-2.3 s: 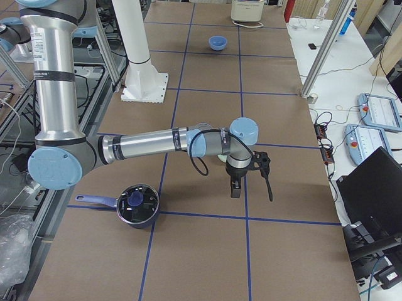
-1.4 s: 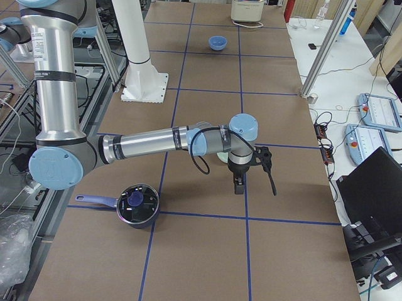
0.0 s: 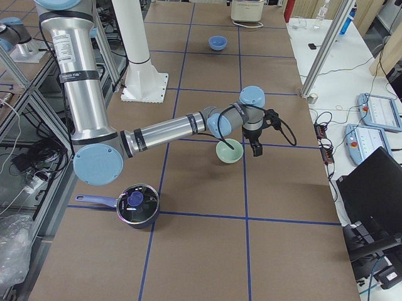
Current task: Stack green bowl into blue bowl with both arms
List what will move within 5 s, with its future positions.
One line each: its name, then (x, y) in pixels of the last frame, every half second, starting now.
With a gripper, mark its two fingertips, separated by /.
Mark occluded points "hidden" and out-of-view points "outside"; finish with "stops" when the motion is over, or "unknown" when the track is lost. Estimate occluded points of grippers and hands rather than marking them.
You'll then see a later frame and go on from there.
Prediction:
blue bowl: (217, 43) (217, 43) (217, 43) (217, 43) (221, 43) (224, 50) (222, 66) (221, 82) (220, 85) stops
robot's left gripper: outside/(228, 4) (226, 20)/(223, 25) (222, 30)/(218, 35) (222, 36)/(219, 39) (222, 37)/(222, 38) (228, 41)/(228, 41) (225, 60)/(225, 60) (222, 75)/(222, 75) (218, 77)/(218, 78) (220, 77)/(220, 79) (229, 55)/(229, 61)

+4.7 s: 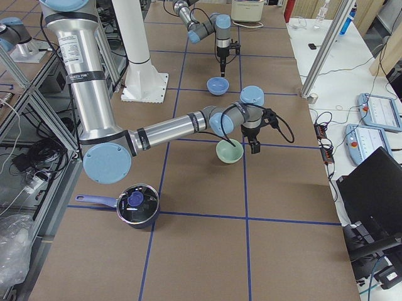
green bowl: (229, 151) (229, 151) (229, 151) (229, 151) (229, 151) (231, 145) (232, 139) (238, 106) (232, 80) (221, 72) (219, 78)
robot's left gripper: (223, 71)/(222, 75) (235, 42)/(234, 47) (241, 12)/(238, 17) outside outside outside outside outside stops
robot's right gripper: (246, 137)/(253, 152) (243, 139)/(251, 155) (236, 143)/(244, 157) (231, 149)/(239, 163) (231, 157)/(238, 169) (232, 160)/(234, 164) (236, 148)/(236, 149) (240, 114)/(241, 115) (229, 86)/(229, 87) (219, 81)/(219, 81) (218, 86)/(218, 86)

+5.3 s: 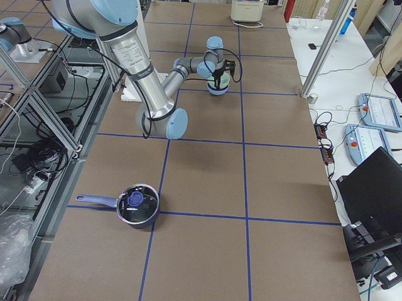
robot's right gripper: (218, 88)/(218, 88) (218, 89)/(218, 90) (219, 88)/(219, 92) (228, 79)/(227, 91) (253, 94)/(255, 107) (263, 131)/(269, 146) (246, 174)/(250, 194) (230, 184)/(233, 205) (225, 182)/(228, 203) stops

